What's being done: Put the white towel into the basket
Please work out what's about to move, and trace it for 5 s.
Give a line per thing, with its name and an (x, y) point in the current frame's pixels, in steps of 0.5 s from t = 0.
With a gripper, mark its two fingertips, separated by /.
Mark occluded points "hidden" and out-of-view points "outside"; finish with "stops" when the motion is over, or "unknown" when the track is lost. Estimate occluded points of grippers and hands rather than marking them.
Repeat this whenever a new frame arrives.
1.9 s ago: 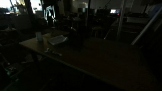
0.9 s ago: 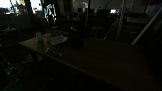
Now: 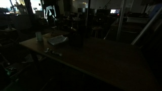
white towel: (58, 40) (58, 40) (58, 40) (58, 40) (58, 40) (58, 40) (58, 40) (58, 41) (63, 34) (72, 27) (78, 26)
gripper: (57, 25)/(50, 26) (58, 19)/(50, 20) (60, 16)/(52, 18) (61, 26)/(54, 26) (62, 33)/(55, 34) (63, 39)/(56, 40) (62, 40)/(58, 41) (60, 41)/(59, 41) (66, 34)/(66, 34) (76, 22)/(76, 22) (80, 24)/(80, 24)

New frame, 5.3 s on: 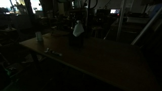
white towel: (78, 29) (78, 33) (76, 34) (75, 35) stops
gripper: (80, 28)/(80, 28) (80, 32)/(80, 32) (78, 33)/(78, 33) (76, 35)/(76, 35) (75, 37)/(75, 37) (76, 37)/(75, 37) (80, 33)/(74, 32) (83, 28)/(75, 27) (80, 28)/(76, 28) (77, 29)/(77, 29) (75, 31)/(75, 31)

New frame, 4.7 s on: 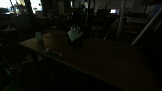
gripper: (76, 29)/(76, 29) (75, 32)/(75, 32) (75, 35)/(75, 35) (73, 39)/(73, 39) (72, 41)/(72, 41) (74, 36)/(74, 36) (75, 30)/(75, 30) (73, 31)/(73, 31) (71, 33)/(71, 33) (68, 36)/(67, 36) (68, 35)/(68, 35)

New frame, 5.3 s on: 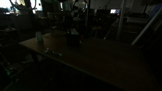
white towel: (73, 34) (74, 34) (74, 34) (74, 34) hidden hidden hidden hidden hidden (76, 36) (76, 36)
gripper: (70, 33)/(70, 33) (73, 29)/(73, 29) (75, 30)/(75, 30) (76, 32)/(76, 32) (76, 35)/(76, 35) (77, 37)/(77, 37) (77, 38)/(77, 38) (76, 38)/(76, 38) (78, 37)/(78, 37) (81, 31)/(81, 31) (79, 28)/(79, 28)

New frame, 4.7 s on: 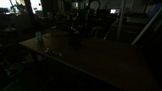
gripper: (81, 30)/(81, 30) (78, 29)/(78, 29) (75, 31)/(75, 31) (75, 33)/(75, 33) (76, 33)/(76, 33) (77, 36)/(77, 36) (76, 39)/(76, 39) (76, 40)/(76, 40) (78, 38)/(77, 38) (80, 32)/(80, 32) (82, 27)/(81, 27)

